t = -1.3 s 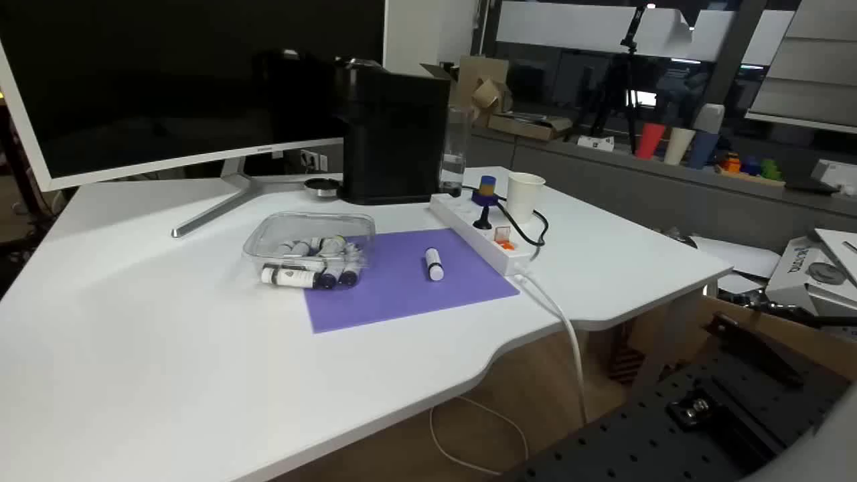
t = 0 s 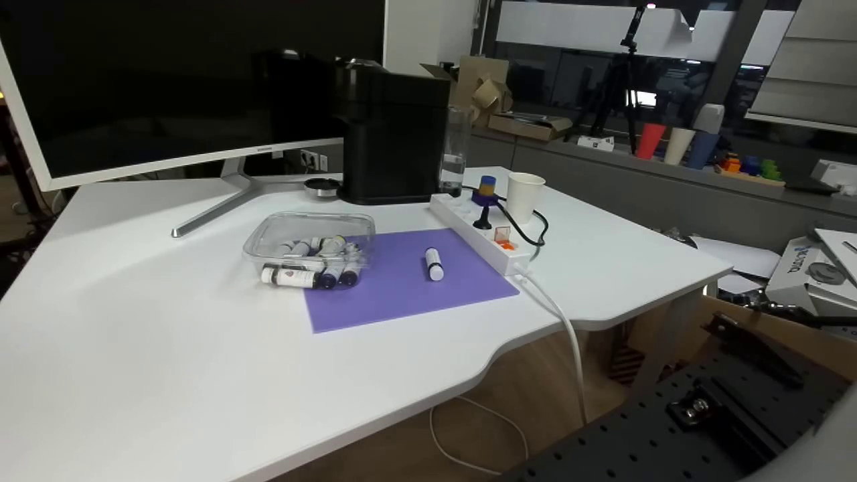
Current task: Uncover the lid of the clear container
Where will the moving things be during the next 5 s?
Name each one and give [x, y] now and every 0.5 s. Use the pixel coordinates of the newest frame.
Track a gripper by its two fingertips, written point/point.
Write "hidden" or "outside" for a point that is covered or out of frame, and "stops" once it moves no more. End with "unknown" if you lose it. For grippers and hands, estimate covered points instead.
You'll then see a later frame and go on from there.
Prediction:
gripper: outside outside/[422, 3] [429, 51]/[392, 86] [427, 49]/[398, 92] [421, 112]/[406, 160] [415, 170]/[408, 220] [412, 183]/[404, 232] [417, 193]/[410, 243] [399, 208]/[392, 258] [384, 216]/[377, 267] [377, 213]/[372, 264]

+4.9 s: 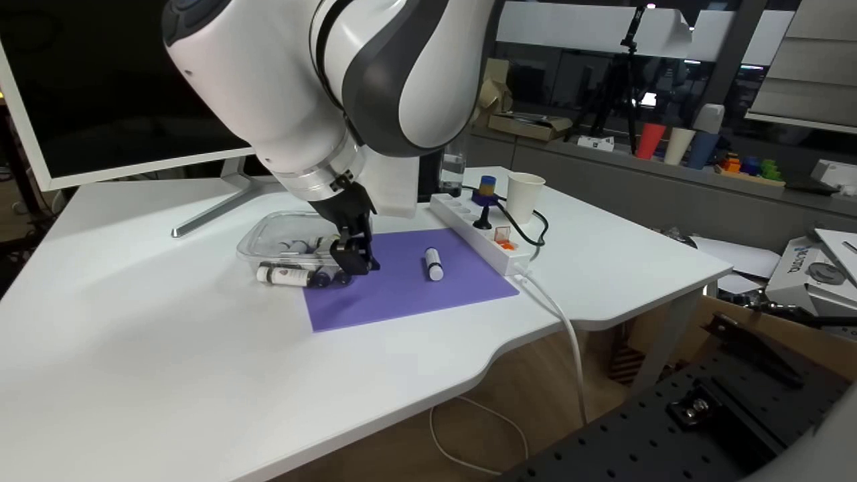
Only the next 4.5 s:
clear plastic lid: [305, 234] [304, 232] [303, 224] [306, 212] [310, 200] [314, 196] [320, 206] [327, 215] stops
gripper: [378, 214]/[372, 265] [372, 200]/[366, 252] [369, 190]/[360, 242] [358, 193]/[333, 241] [358, 176]/[325, 218] [374, 142]/[338, 181] [406, 100]/[370, 136] [421, 62]/[381, 93] [426, 73]/[377, 93] [450, 69]/[394, 85]

